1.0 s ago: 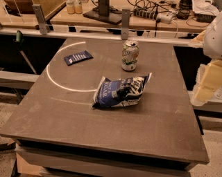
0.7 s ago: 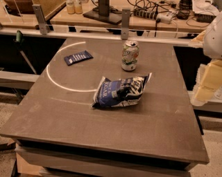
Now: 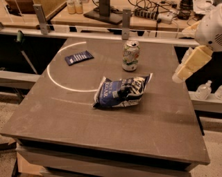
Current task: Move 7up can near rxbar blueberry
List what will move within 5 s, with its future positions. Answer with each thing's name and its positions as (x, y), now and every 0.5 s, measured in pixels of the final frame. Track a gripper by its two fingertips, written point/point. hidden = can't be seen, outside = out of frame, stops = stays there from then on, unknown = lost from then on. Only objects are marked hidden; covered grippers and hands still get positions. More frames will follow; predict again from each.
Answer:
green and white 7up can: (130, 56) (130, 56) (130, 56) (130, 56) (130, 56) (130, 55) (129, 55) (125, 47) (120, 39) (111, 40) (106, 43)
robot gripper: (176, 80)/(183, 32) (169, 74)/(180, 31) (163, 72)/(176, 31) (152, 67)/(165, 32) (142, 63)/(155, 35) (134, 62)/(145, 39) (126, 60)/(134, 45) (120, 53)/(129, 38) (115, 45)/(123, 32) (106, 45)/(114, 33) (101, 48)/(109, 36)

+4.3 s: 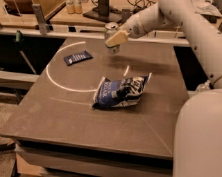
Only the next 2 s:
green and white 7up can: (112, 38) (108, 42) (103, 45) (100, 48) (100, 48)
robot gripper: (107, 44)/(116, 31) (102, 47)/(111, 35) (98, 50)/(106, 38) (95, 54)/(103, 40) (95, 59)/(104, 37)

